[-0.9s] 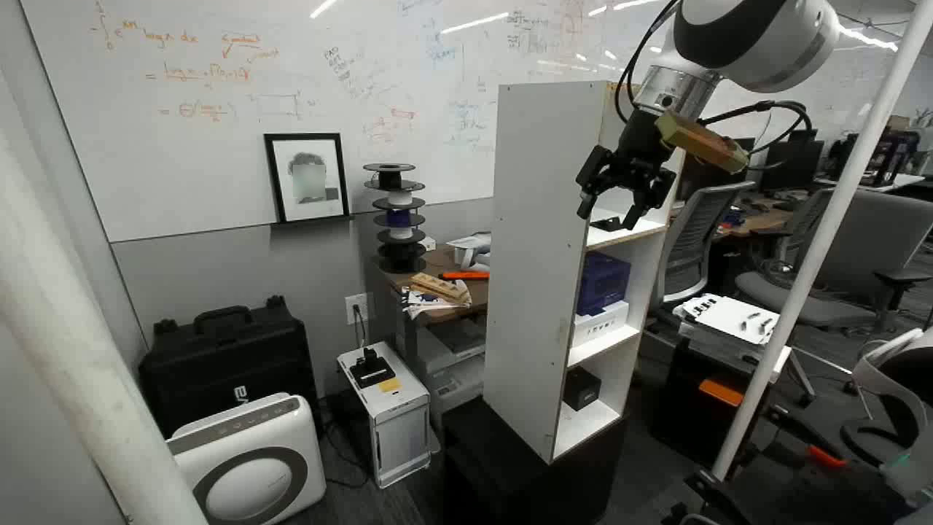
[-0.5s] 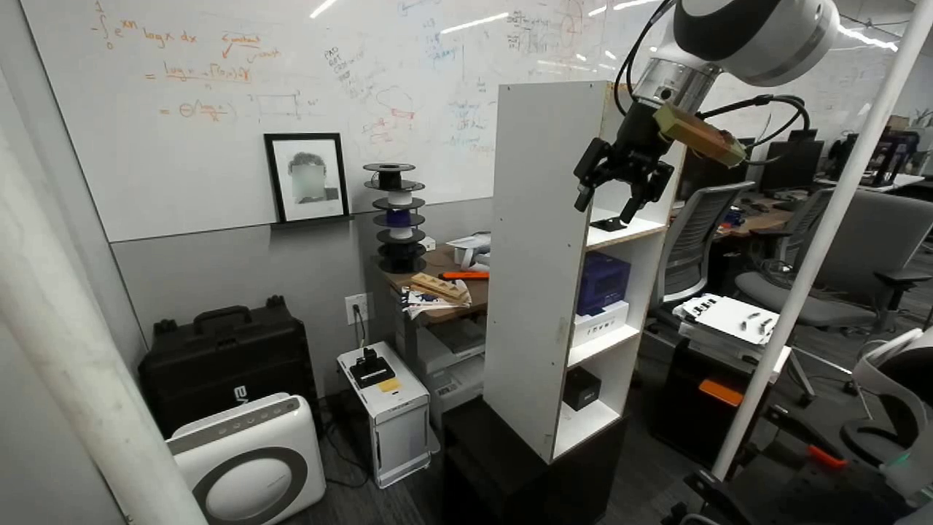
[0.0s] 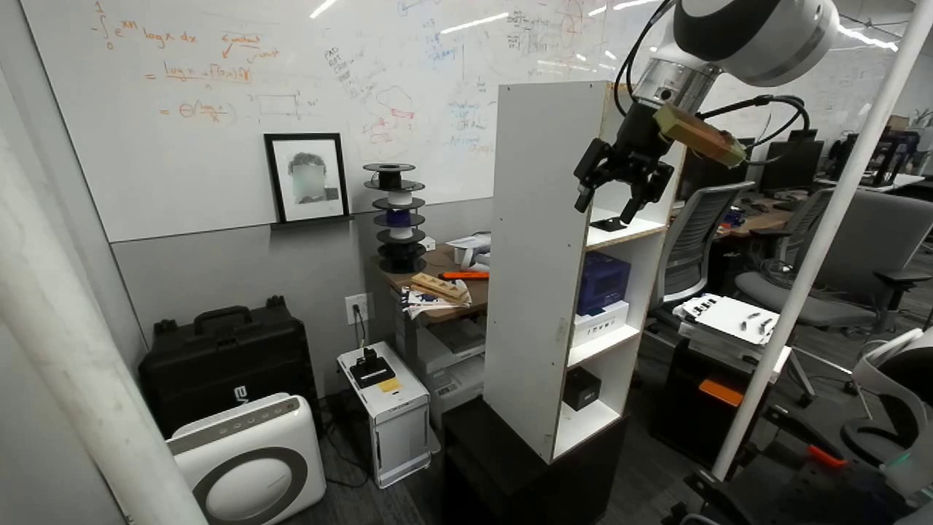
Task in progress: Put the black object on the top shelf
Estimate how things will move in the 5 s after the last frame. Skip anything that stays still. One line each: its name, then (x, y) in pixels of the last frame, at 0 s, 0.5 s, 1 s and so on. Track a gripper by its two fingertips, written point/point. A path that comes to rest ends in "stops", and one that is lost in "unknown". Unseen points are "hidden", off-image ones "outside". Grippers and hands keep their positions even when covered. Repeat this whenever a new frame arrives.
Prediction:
gripper: (622, 222)/(581, 212) (646, 243)/(612, 237) (694, 231)/(659, 237) (696, 218)/(660, 224) (687, 213)/(653, 217) (662, 203)/(631, 207) (635, 212)/(606, 216) (624, 221)/(602, 224) (615, 227)/(606, 229) (610, 229)/(601, 230) (614, 241)/(605, 242)

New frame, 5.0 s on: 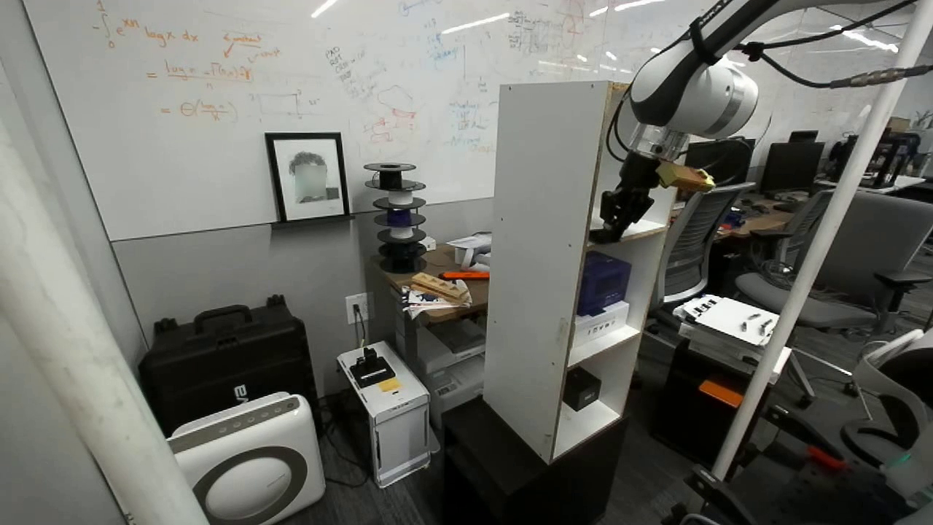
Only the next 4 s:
small black object: (605, 235) (652, 251) (678, 198) (697, 128) (709, 66) (669, 57) (646, 59) (639, 71) (634, 79)
gripper: (614, 241)/(605, 242) (671, 264)/(662, 266) (717, 212)/(707, 215) (746, 116)/(734, 116) (724, 75)/(711, 73) (677, 58)/(666, 55) (650, 73)/(629, 67) (653, 75)/(619, 65) (699, 94)/(667, 81)

